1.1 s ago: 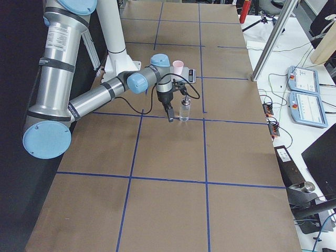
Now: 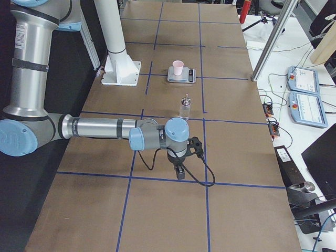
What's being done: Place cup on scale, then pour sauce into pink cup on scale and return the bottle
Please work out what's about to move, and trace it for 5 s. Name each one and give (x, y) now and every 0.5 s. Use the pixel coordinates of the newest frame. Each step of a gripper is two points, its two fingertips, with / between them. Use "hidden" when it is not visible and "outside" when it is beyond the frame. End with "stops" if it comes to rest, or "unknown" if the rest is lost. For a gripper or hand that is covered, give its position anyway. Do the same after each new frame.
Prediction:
robot's right gripper: (174, 159)/(179, 176) (177, 164)/(182, 181) (177, 156)/(181, 174) (183, 153)/(185, 171) stops

